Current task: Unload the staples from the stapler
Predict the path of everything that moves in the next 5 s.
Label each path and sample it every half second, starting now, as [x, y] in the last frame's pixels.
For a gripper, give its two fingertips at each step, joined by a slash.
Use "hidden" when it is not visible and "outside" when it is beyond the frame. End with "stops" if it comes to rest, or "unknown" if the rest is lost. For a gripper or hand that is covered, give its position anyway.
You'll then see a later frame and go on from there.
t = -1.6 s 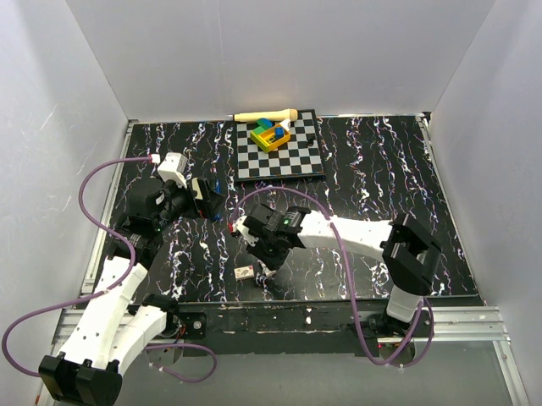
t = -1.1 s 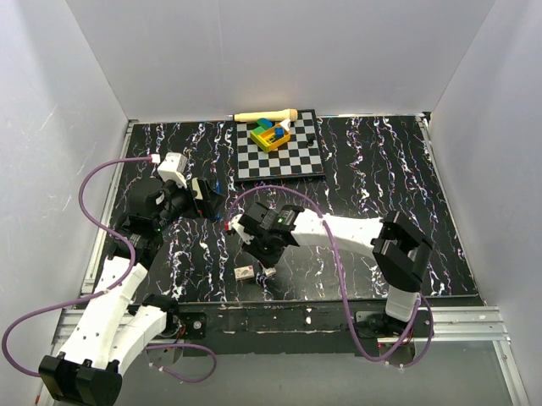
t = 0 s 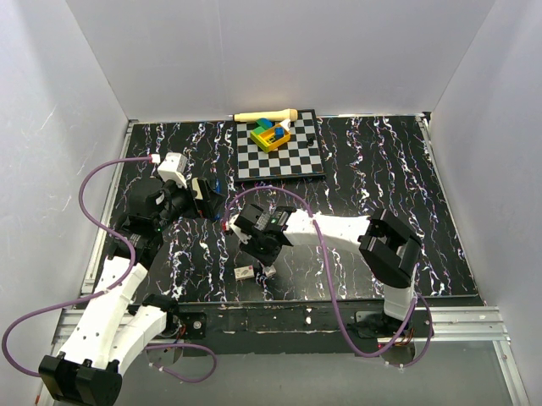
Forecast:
small inner staple tray: [267, 269] [267, 268] [267, 268] [267, 268] [267, 268] [267, 268] [268, 269] [265, 269] [269, 263] [279, 262] [279, 264]
robot's right gripper: [265, 264]/[267, 260] [265, 263]/[268, 259] [267, 258]/[270, 252] [264, 261]/[266, 254] [264, 263]/[265, 256] [264, 262]/[265, 255] [265, 263]/[265, 257] [264, 259]/[264, 259] [271, 252]/[271, 252] [287, 255]/[287, 255] [288, 260]/[288, 260]

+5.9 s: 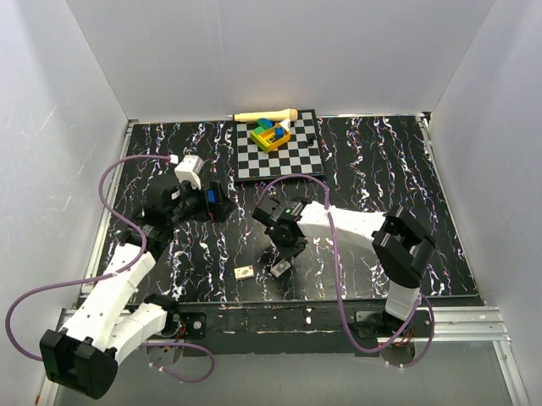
robot's left gripper: [210, 201]/[236, 204] [216, 231]/[235, 230] [231, 254]/[232, 254] [230, 270]/[231, 270] [229, 277]/[230, 277] [232, 275]/[232, 275] stops

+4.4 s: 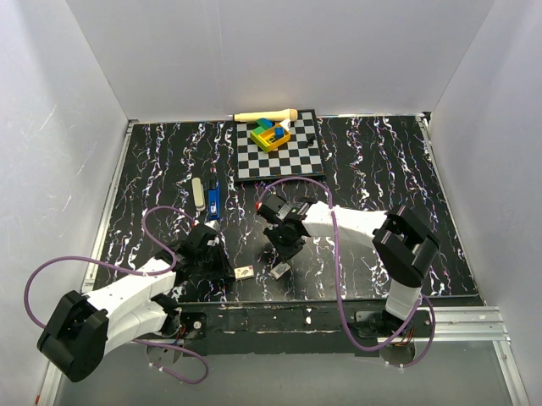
white staple box sleeve: [244, 272] [244, 272] [244, 272] [244, 272] [245, 272] [249, 272] [253, 272] stops
robot's left gripper: [234, 274]/[235, 273] [234, 273]/[235, 273] [234, 274]/[235, 273] [234, 273]/[235, 273] [236, 274]/[236, 274] [240, 273]/[240, 273] [243, 275]/[244, 275] stops

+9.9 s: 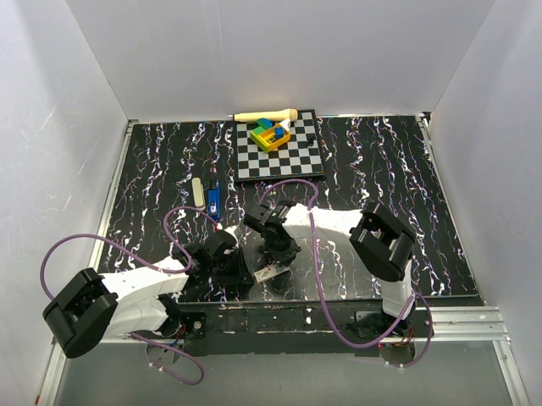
robot's left gripper: [252, 280]/[252, 280] [252, 280]/[253, 280] [252, 280]/[253, 280] [252, 280]/[253, 280] [252, 280]/[253, 280] [252, 280]/[253, 280] [252, 279]/[253, 279] [252, 277]/[253, 277] [253, 277]/[253, 277] [252, 274]/[253, 274] [245, 259]/[255, 258]
robot's right gripper: [287, 264]/[287, 264] [286, 263]/[286, 263] [281, 267]/[281, 267] [278, 267]/[279, 267] [280, 260]/[281, 259] [290, 262]/[290, 262] [286, 264]/[286, 264] [281, 270]/[281, 270] [274, 276]/[274, 276] [277, 269]/[277, 269] [292, 242]/[297, 240]

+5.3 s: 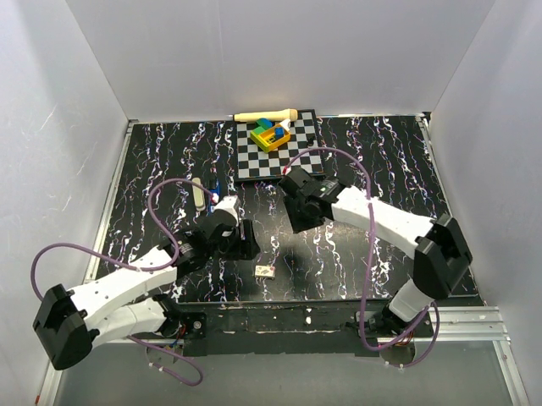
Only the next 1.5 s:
robot's left gripper: [239, 248]/[258, 248] [232, 214]/[262, 218] [217, 193]/[250, 197] [208, 171]/[243, 178]
robot's right gripper: [297, 230]/[307, 227] [306, 207]/[330, 201] [310, 187]/[340, 180] [317, 180]/[349, 172]

